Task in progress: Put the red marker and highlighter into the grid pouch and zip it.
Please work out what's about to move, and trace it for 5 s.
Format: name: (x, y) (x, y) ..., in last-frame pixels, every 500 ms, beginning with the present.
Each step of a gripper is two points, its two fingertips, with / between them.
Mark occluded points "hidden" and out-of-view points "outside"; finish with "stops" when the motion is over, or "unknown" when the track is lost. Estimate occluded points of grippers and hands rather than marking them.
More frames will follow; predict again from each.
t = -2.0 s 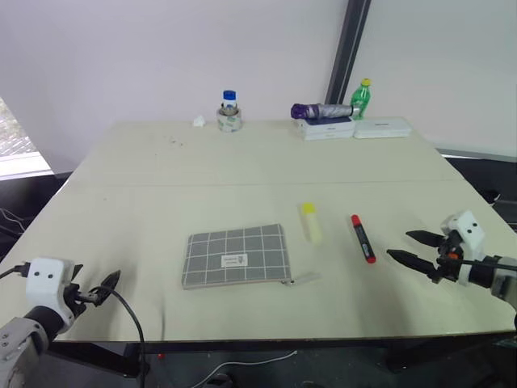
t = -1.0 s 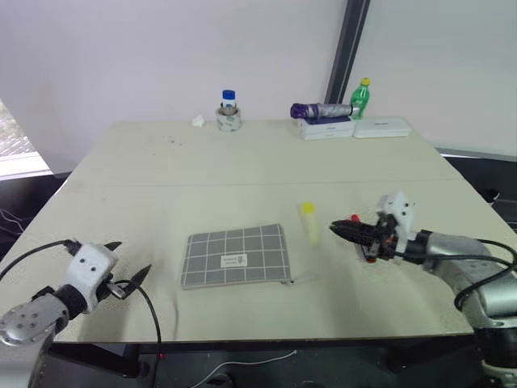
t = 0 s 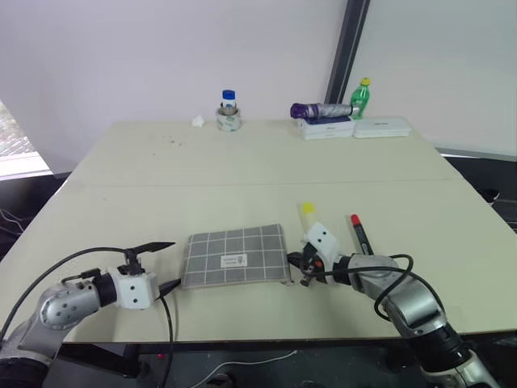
gray grid zipper pouch: (235, 256) (234, 255) (229, 256) (236, 234) (243, 211) (249, 209) (256, 208) (264, 200) stops
left gripper: (175, 242)/(182, 279) (187, 242)/(187, 281) (197, 253)/(193, 285) (204, 240)/(206, 257) (210, 226)/(218, 229) (216, 226)/(225, 228) (225, 227)/(233, 230) (238, 221)/(243, 222) stops
right gripper: (286, 258)/(288, 255) (282, 251)/(284, 248) (276, 250)/(279, 247) (287, 226)/(297, 215) (297, 203)/(315, 183) (281, 206)/(298, 192) (276, 205)/(279, 203) (235, 238)/(238, 235) (284, 216)/(301, 199) (285, 202)/(303, 190) (257, 220)/(265, 214)

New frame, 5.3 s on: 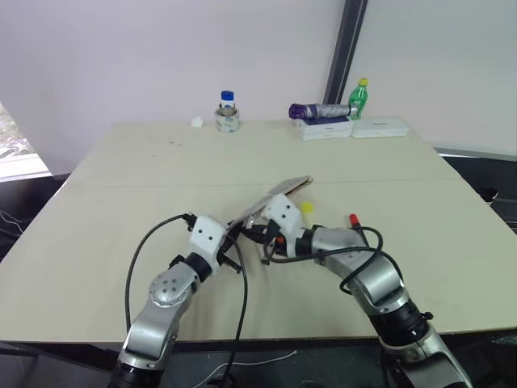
gray grid zipper pouch: (267, 205) (264, 203) (258, 202) (254, 202) (254, 201) (255, 202) (256, 205) (266, 226) (272, 231) (266, 220) (262, 212)
yellow highlighter: (311, 223) (311, 223) (311, 223) (310, 222) (308, 215) (304, 209) (301, 214) (292, 235) hidden hidden hidden
left gripper: (238, 220)/(243, 222) (234, 219)/(240, 221) (228, 218)/(234, 221) (225, 217)/(231, 221) (225, 217)/(231, 221) (227, 219)/(233, 223) (229, 222)/(235, 226) (242, 239)/(243, 247) (250, 249)/(250, 256) (242, 235)/(245, 241) (234, 224)/(239, 229)
right gripper: (241, 231)/(243, 229) (268, 229)/(279, 216) (297, 231)/(315, 214) (308, 233)/(320, 223) (314, 227)/(322, 217) (311, 223)/(321, 211) (308, 227)/(318, 215) (304, 245)/(301, 229) (300, 250)/(299, 226) (331, 245)/(345, 226) (358, 244)/(370, 235)

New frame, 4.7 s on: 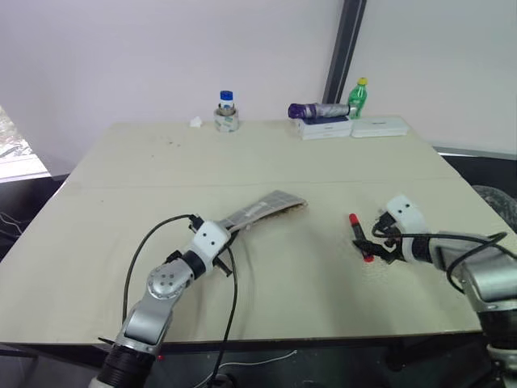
gray grid zipper pouch: (262, 213) (262, 212) (263, 213) (269, 217) (273, 224) (273, 228) (279, 210) (290, 194) (290, 196) (287, 203) (277, 205)
red and black marker: (363, 238) (358, 234) (319, 224) (317, 226) (299, 233) hidden hidden hidden hidden hidden hidden
left gripper: (235, 225)/(240, 230) (233, 224)/(239, 229) (235, 223)/(240, 228) (242, 227)/(245, 233) (253, 237)/(255, 242) (255, 242)/(256, 248) (253, 222)/(257, 226) (269, 207)/(273, 210) (268, 207)/(273, 210) (261, 209)/(266, 212) (248, 210)/(255, 216)
right gripper: (352, 242)/(374, 228) (361, 245)/(368, 239) (331, 236)/(336, 228) (329, 237)/(334, 229) (302, 237)/(305, 230) (302, 247)/(289, 230) (317, 229)/(329, 196) (284, 227)/(301, 202) (283, 213)/(297, 196) (301, 194)/(307, 187) (327, 183)/(332, 176)

